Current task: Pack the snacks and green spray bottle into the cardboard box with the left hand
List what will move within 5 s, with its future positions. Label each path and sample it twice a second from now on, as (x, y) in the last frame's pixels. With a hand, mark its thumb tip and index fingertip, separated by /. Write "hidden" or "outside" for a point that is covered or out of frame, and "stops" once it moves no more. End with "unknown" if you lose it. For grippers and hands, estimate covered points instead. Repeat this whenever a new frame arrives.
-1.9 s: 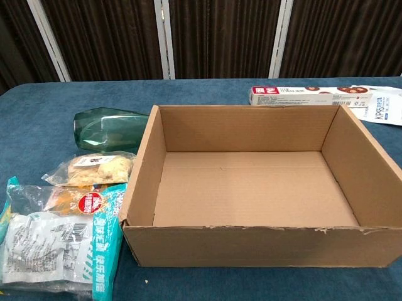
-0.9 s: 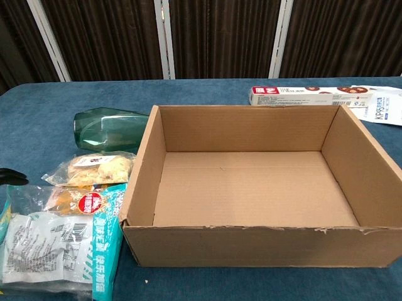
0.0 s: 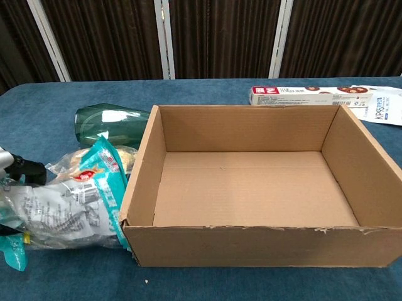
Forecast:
teal and clear snack bag: (67, 206) (25, 91) (234, 113) (277, 198) stops
green spray bottle: (139, 128) (139, 128) (139, 128) (139, 128) (139, 128) (139, 128) (139, 128) (140, 117) (137, 54) (199, 105) (245, 159)
left robot hand: (23, 232)/(41, 188) outside (168, 150)/(179, 88) (218, 161)/(250, 48) (91, 126)/(111, 40) (58, 130)/(75, 65) (94, 148)/(111, 95) (112, 137)/(120, 98) (106, 88)/(104, 37) (157, 125)/(169, 56) (171, 154)/(200, 72)

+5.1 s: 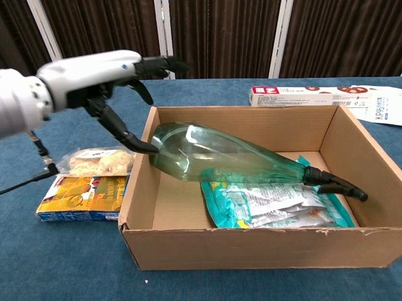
green spray bottle: (244, 161) (244, 160) (244, 159) (244, 159) (244, 159) (244, 159) (244, 159) (243, 158) (240, 152) (239, 147) (236, 149)
clear pastry packet: (96, 162) (96, 162) (96, 162) (96, 162) (96, 162) (97, 161) (50, 83) (167, 89) (216, 179) (198, 207) (199, 208)
left robot hand: (158, 150)/(189, 68) (57, 148)/(99, 61) (57, 180)/(90, 110) (83, 180)/(108, 121) (101, 178)/(116, 139) (112, 163)/(113, 147) (69, 82)/(62, 56) (181, 85)/(181, 46) (201, 161)/(230, 67) (108, 150)/(142, 60) (57, 198)/(97, 118)

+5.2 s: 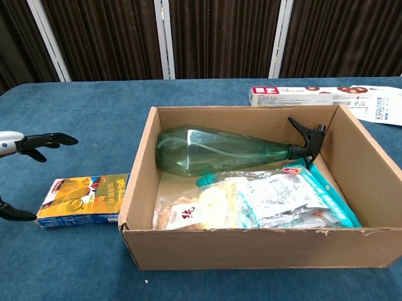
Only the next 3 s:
yellow and blue snack box: (85, 200) (85, 200) (84, 204) (70, 201) (48, 156) (133, 117) (230, 160)
left robot hand: (36, 218)/(79, 142) (61, 223)/(97, 153) (82, 224)/(113, 167) (80, 216)/(104, 172) (57, 168)/(81, 119) (142, 128)/(159, 76) (219, 142)/(239, 64)

